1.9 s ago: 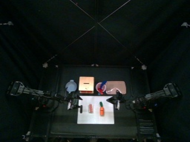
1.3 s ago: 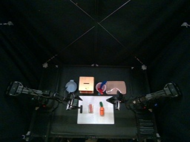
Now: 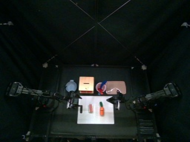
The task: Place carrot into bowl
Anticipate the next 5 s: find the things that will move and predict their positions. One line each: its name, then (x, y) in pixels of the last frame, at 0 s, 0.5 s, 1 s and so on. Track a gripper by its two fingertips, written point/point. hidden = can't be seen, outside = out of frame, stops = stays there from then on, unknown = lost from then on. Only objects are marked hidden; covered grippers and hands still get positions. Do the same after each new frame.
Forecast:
robot's left gripper: (82, 98)/(80, 106) (81, 98)/(80, 105) (81, 98)/(80, 105) (80, 99)/(79, 105) (82, 99)/(81, 106) (83, 98)/(81, 105) (83, 96)/(81, 104) (83, 94)/(82, 101) (82, 92)/(82, 99) (82, 87)/(82, 94) (82, 86)/(82, 93)
robot's right gripper: (108, 102)/(108, 100) (108, 102)/(108, 101) (108, 102)/(108, 101) (108, 103)/(108, 102) (106, 104)/(106, 103) (105, 104)/(105, 103) (105, 105)/(105, 104) (104, 107)/(104, 106) (104, 107)/(105, 106) (102, 108)/(103, 108) (102, 110)/(103, 109)

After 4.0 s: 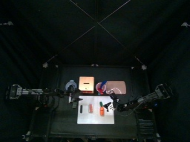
robot's left gripper: (82, 92)/(82, 99) (82, 87)/(82, 94) (82, 86)/(82, 93) (82, 86)/(82, 93) (81, 86)/(82, 93) (84, 89)/(84, 96) (88, 92)/(90, 98) (91, 99)/(96, 103) (95, 105)/(100, 107) (97, 107)/(103, 110) (98, 109)/(104, 112)
robot's right gripper: (104, 107)/(105, 106) (102, 108)/(103, 108) (102, 110)/(103, 109) (100, 110)/(101, 109) (99, 110)/(102, 109) (100, 109)/(104, 107) (105, 106)/(109, 104) (110, 102)/(113, 100) (111, 100)/(114, 98) stops

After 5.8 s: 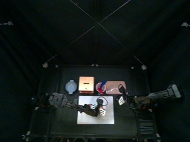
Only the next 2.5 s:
orange toy carrot: (102, 109) (101, 109) (90, 100) (79, 92) (70, 85) (71, 85)
robot's left gripper: (98, 110)/(104, 113) (97, 109)/(102, 112) (91, 105)/(96, 109) (77, 92)/(82, 94) (68, 85)/(73, 86) (69, 84)/(74, 86)

